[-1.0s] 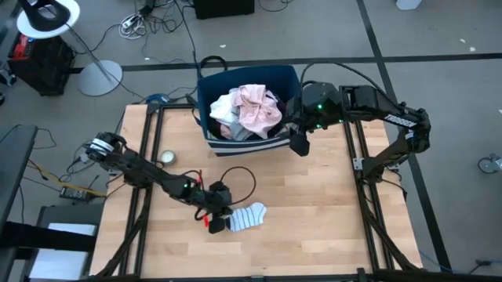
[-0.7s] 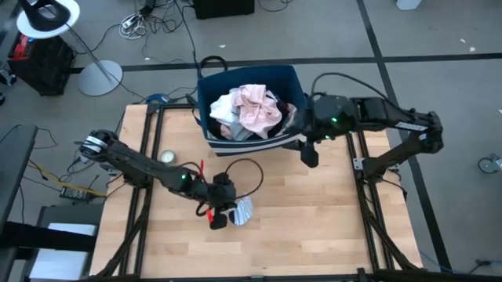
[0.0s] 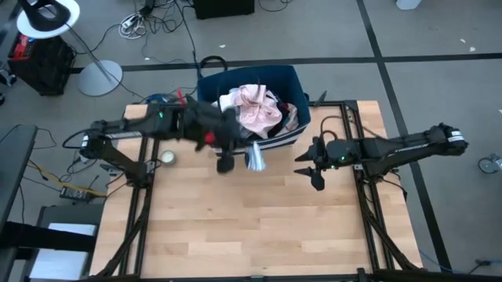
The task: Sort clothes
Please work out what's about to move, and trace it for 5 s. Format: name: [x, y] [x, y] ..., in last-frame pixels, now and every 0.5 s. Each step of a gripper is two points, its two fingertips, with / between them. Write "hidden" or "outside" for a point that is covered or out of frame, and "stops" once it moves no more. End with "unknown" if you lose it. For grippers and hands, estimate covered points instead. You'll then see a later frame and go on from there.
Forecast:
white striped sock: [255, 156] [269, 110] [274, 102] stops
robot's left gripper: [252, 145]/[252, 145] [266, 91]/[266, 91] [269, 84]/[271, 88] [250, 96]/[252, 100] [223, 122]/[223, 127] [200, 146]/[199, 151] [199, 160]/[198, 165] [202, 161]/[202, 165] [203, 165]/[203, 169] [200, 163]/[200, 167] [197, 164]/[197, 169]
robot's right gripper: [294, 171]/[295, 161] [296, 178]/[297, 168] [296, 180]/[296, 171] [296, 178]/[296, 169] [296, 174]/[298, 165] [301, 177]/[301, 168] stops

